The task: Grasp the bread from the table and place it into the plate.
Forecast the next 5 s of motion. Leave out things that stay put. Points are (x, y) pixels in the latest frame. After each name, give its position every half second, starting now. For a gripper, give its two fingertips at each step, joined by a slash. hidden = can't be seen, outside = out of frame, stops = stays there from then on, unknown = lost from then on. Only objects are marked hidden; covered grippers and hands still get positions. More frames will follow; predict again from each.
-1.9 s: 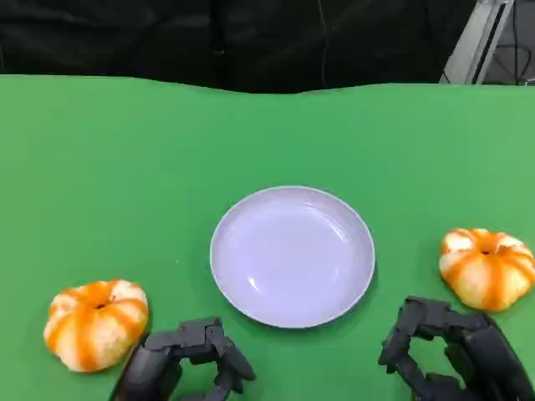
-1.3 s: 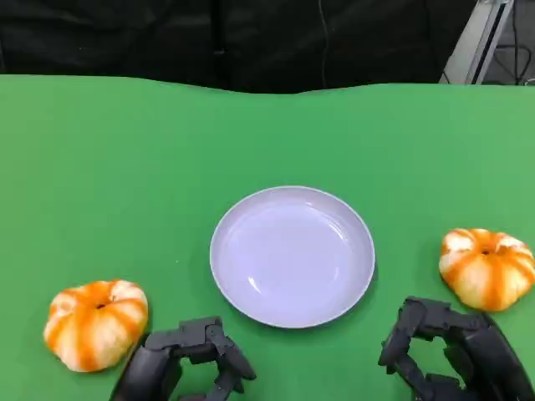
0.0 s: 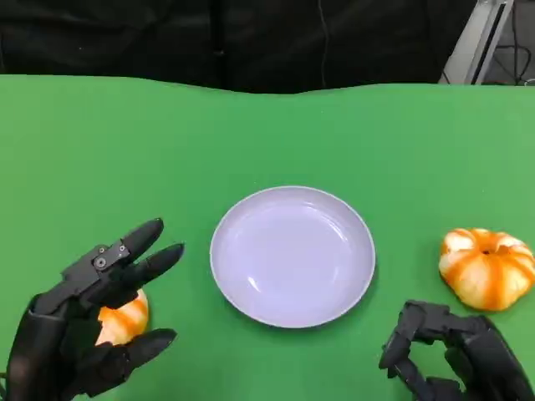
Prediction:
orange-striped round bread: (96, 325) (96, 325) (96, 325) (96, 325) (96, 325) (94, 322) (91, 317) (88, 312) (88, 311) (86, 311) (82, 309)
left gripper: (176, 333)/(161, 221) (161, 327)/(145, 214) (143, 327)/(133, 220) (134, 334)/(128, 230) (130, 347)/(129, 246) (128, 352)/(127, 257) (123, 351)/(122, 263) (118, 349)/(117, 269) (110, 352)/(120, 278) (103, 345)/(119, 288) (96, 344)/(111, 297)

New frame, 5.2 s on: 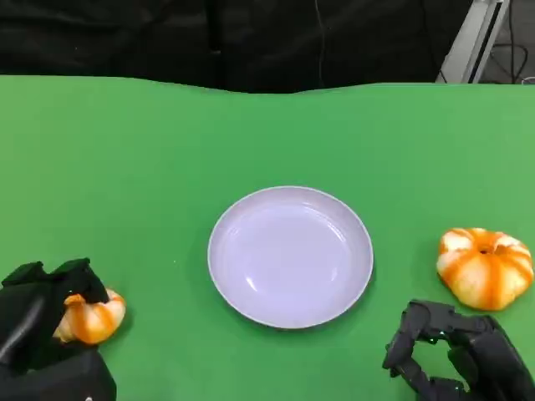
orange-striped round bread: (80, 307) (102, 278) (160, 246) (241, 229) (290, 230) (297, 246) (297, 252) (303, 256) (305, 261) (304, 281) (304, 281)
left gripper: (94, 345)/(107, 301) (114, 316)/(129, 272) (171, 292)/(191, 250) (244, 274)/(269, 237) (289, 270)/(314, 233) (295, 285)/(321, 247) (297, 293)/(320, 255) (300, 296)/(335, 245) (311, 297)/(339, 235) (312, 284)/(335, 218) (305, 266)/(324, 191)
right gripper: (400, 360)/(385, 367) (399, 360)/(385, 367) (398, 359)/(383, 367) (395, 358)/(380, 365) (390, 356)/(375, 363) (389, 354)/(374, 363) (387, 352)/(371, 361) stops

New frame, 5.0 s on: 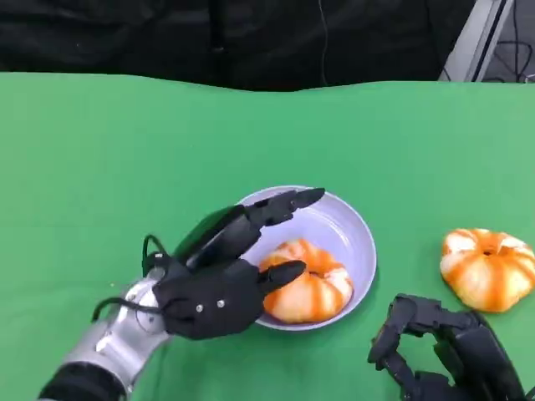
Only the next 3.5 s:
left gripper: (305, 266)/(324, 191) (294, 261)/(313, 172) (264, 282)/(282, 182) (227, 333)/(246, 231) (223, 376)/(235, 283) (229, 376)/(242, 321) (228, 369)/(248, 354) (225, 371)/(251, 383)
right gripper: (386, 352)/(369, 361) (386, 354)/(370, 363) (387, 355)/(371, 364) (388, 355)/(372, 365) (392, 357)/(377, 366) (395, 359)/(380, 369) stops

